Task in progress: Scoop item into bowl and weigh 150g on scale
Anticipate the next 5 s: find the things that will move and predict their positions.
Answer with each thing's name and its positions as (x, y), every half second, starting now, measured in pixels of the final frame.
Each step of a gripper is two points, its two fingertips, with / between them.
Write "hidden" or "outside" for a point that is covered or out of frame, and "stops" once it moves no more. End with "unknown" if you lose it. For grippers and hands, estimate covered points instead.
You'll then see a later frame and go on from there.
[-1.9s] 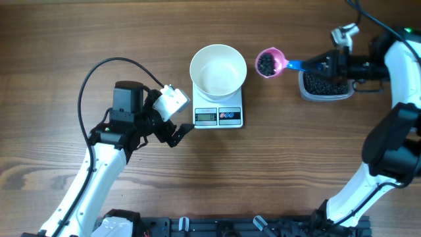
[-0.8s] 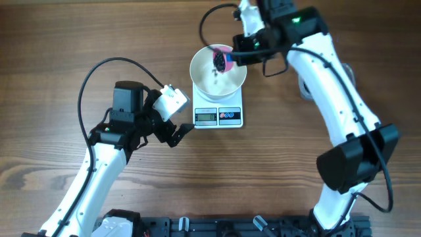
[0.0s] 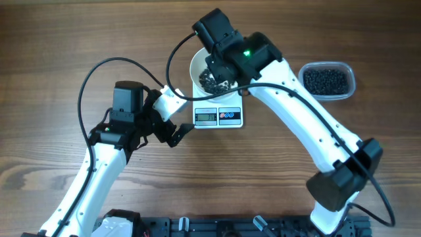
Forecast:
pink scoop with blue handle: hidden (246, 46) (283, 63) (319, 80) (332, 84) (331, 83) (330, 83) (334, 84) (328, 82) (329, 80) (331, 78)
right gripper: (212, 67)/(214, 71) (252, 49)/(253, 55) (286, 61)/(286, 65) (319, 72)/(320, 76) (334, 79)/(334, 83) (335, 81)/(335, 85) (334, 82)/(334, 86) (341, 85)/(341, 88) (335, 82)/(335, 85) (342, 82)/(341, 86) (348, 83)/(347, 86)

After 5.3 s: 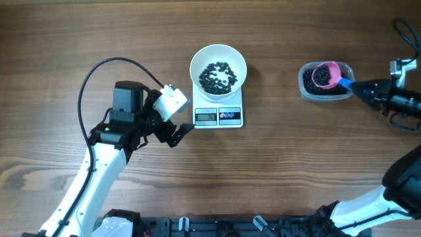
pink scoop with blue handle: (332, 77) (286, 74) (230, 65) (230, 51) (256, 40) (282, 29) (342, 61) (328, 85) (328, 84) (331, 83) (336, 82)
right gripper: (351, 84)/(350, 87) (307, 78)/(307, 81) (246, 64)/(246, 67) (229, 56)/(230, 61) (257, 47)/(258, 52) (285, 39)/(286, 44) (342, 60)/(342, 65) (326, 76)/(326, 80) (332, 79)/(332, 83) (340, 82)/(340, 85) (341, 77)/(341, 81)

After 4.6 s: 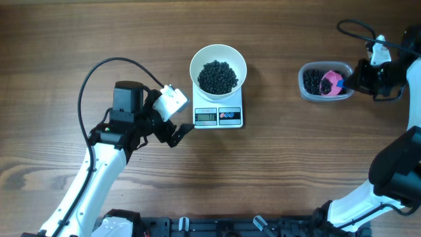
pink scoop with blue handle: (334, 84) (336, 82) (347, 82) (334, 83) (325, 82) (332, 81) (331, 70) (281, 58) hidden hidden (251, 41)
right gripper: (343, 82)/(343, 85) (341, 76)/(341, 80) (343, 74)/(343, 78) (333, 76)/(333, 80) (328, 78)/(328, 82) (342, 79)/(342, 82) (349, 72)/(348, 76) (304, 60)/(303, 63) (261, 61)/(262, 65) (219, 64)/(221, 68) (251, 47)/(252, 52)

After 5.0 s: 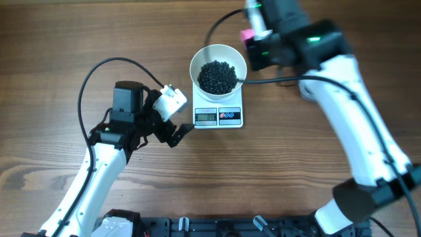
pink scoop with blue handle: (251, 41) (343, 76) (335, 78) (326, 80) (321, 80) (325, 74) (326, 69) (281, 60) (239, 56) (226, 58) hidden
right gripper: (251, 47)/(252, 52) (343, 70)/(343, 74) (336, 73)/(336, 78) (329, 77)/(329, 81) (325, 79)/(325, 83) (337, 76)/(337, 80) (344, 74)/(343, 77) (300, 62)/(299, 66) (252, 55)/(253, 59) (224, 61)/(226, 66) (251, 57)/(253, 61)

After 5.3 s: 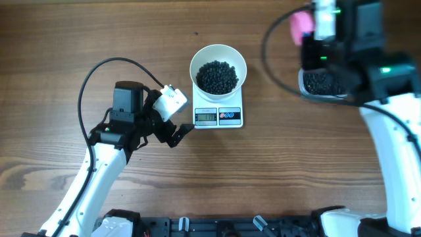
pink scoop with blue handle: (303, 28) (336, 63) (336, 75) (339, 80) (336, 82) (332, 83) (326, 82) (323, 82) (333, 81) (331, 71) (301, 66)
right gripper: (308, 41)/(308, 46) (339, 61)/(339, 66) (337, 68)/(337, 73) (336, 72)/(336, 76) (332, 73)/(332, 77) (329, 75)/(329, 79) (329, 77)/(329, 81) (328, 78)/(329, 82) (346, 79)/(346, 83) (349, 73)/(349, 76) (318, 67)/(318, 70)

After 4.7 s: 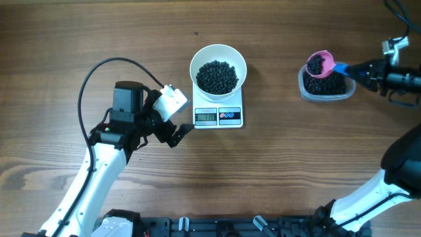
pink scoop with blue handle: (326, 65) (284, 67) (242, 68) (225, 62) (226, 58) (226, 58) (226, 57) (226, 56) stops
right gripper: (346, 68)/(345, 71) (299, 66)/(299, 70) (252, 65)/(253, 69) (232, 59)/(232, 63) (231, 55)/(232, 59) (231, 55)/(232, 59) (231, 54)/(233, 58) stops

